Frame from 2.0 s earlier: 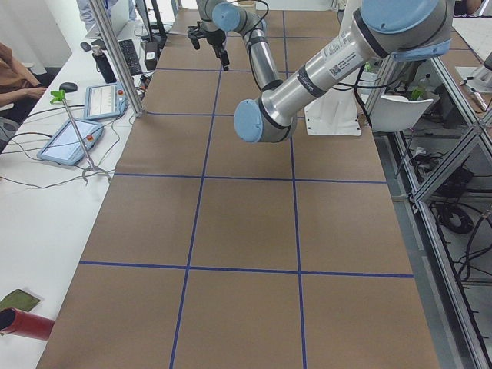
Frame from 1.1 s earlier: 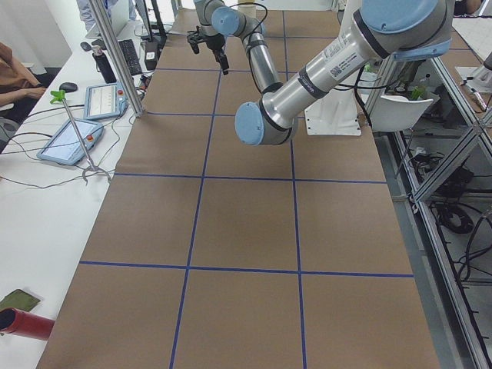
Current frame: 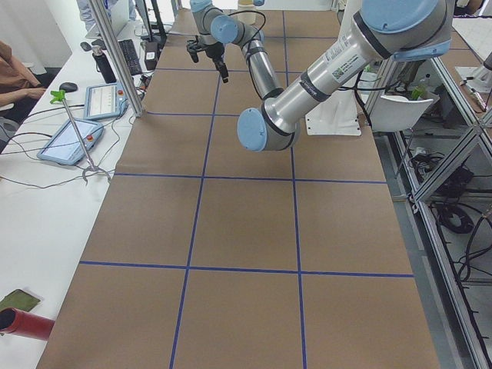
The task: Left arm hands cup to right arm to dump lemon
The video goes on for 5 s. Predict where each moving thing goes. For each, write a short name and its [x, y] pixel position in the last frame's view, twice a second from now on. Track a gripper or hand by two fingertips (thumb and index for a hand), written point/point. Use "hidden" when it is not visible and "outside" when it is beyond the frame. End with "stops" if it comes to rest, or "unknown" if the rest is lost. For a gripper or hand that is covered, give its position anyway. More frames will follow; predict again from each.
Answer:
robot's left gripper: [226, 83]/[220, 71] [227, 83]/[220, 72] [227, 84]/[220, 72] [225, 81]/[218, 68] [220, 78]/[213, 65] [218, 76]/[211, 63] [218, 72]/[211, 58] [220, 65]/[214, 51] [224, 64]/[219, 50] [223, 62]/[219, 49] [229, 64]/[226, 51]
robot's right gripper: outside outside outside outside outside [196, 22]/[196, 20] [214, 47]/[211, 43] [230, 68]/[226, 61] [236, 69]/[231, 62] [238, 70]/[233, 63] [239, 72]/[234, 64]

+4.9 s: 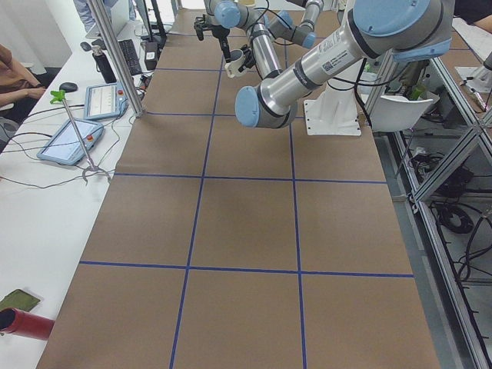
robot's left gripper: [228, 63]/[225, 51] [232, 66]/[229, 54] [234, 66]/[231, 56] [234, 67]/[232, 59] [234, 67]/[233, 60] [235, 67]/[234, 62] stops

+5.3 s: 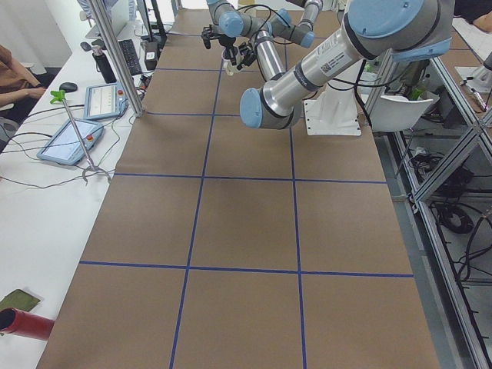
white mug: [231, 62] [229, 62] [224, 60] [219, 59] [214, 60] [207, 72] [203, 91] [209, 127] [215, 163] [218, 189] [222, 201]
robot's left gripper: [235, 66]/[234, 65] [233, 66]/[233, 65] [229, 64]/[229, 63] [223, 61]/[223, 60] [215, 60]/[215, 59] [207, 65]/[207, 64] [201, 93]/[201, 92] [207, 128]/[207, 127] [218, 168]/[218, 167] [217, 195]/[217, 194] [223, 205]/[222, 204]
robot's right gripper: [238, 69]/[232, 62] [238, 69]/[232, 62] [237, 69]/[232, 62] [238, 69]/[232, 62] [235, 68]/[230, 60] [221, 57]/[216, 48] [213, 42]/[209, 34] [218, 30]/[215, 24] [225, 25]/[221, 20] stops

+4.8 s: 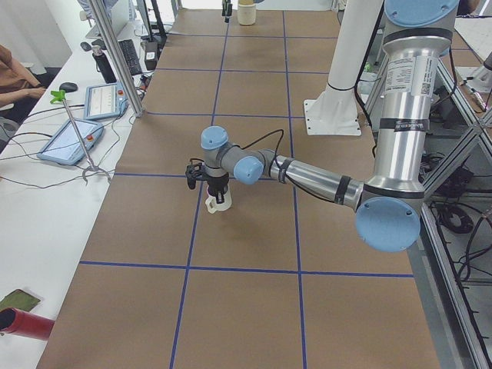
white mug: [219, 199] [224, 203] [230, 206] [231, 206] [231, 205] [231, 204] [231, 204] [231, 204] [231, 204] hidden hidden
robot's left gripper: [219, 203]/[219, 201] [225, 207]/[225, 206] [230, 211]/[230, 209] [233, 212]/[232, 204] [237, 209]/[235, 190] [220, 214]/[222, 193] [208, 234]/[215, 211] [214, 260]/[219, 235] [215, 265]/[219, 239] stops
robot's right gripper: [227, 25]/[224, 20] [227, 26]/[223, 20] [227, 26]/[224, 21] [227, 26]/[224, 21] [227, 26]/[224, 20] [230, 20]/[226, 14] [237, 10]/[233, 3] [249, 3]/outside [257, 6]/outside [254, 5]/outside [250, 4]/outside

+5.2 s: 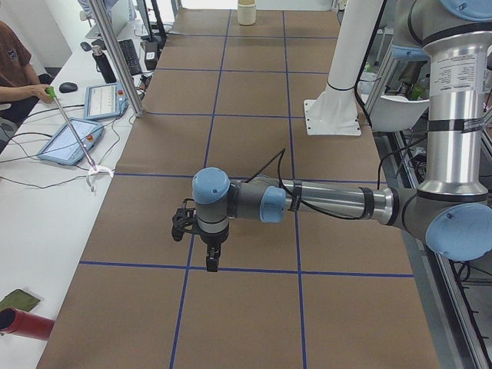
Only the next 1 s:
green-handled reacher tool: [77, 137] [44, 87] [12, 38]
human hand: [52, 87]/[54, 96] [29, 84]/[33, 92] [7, 82]/[13, 88]

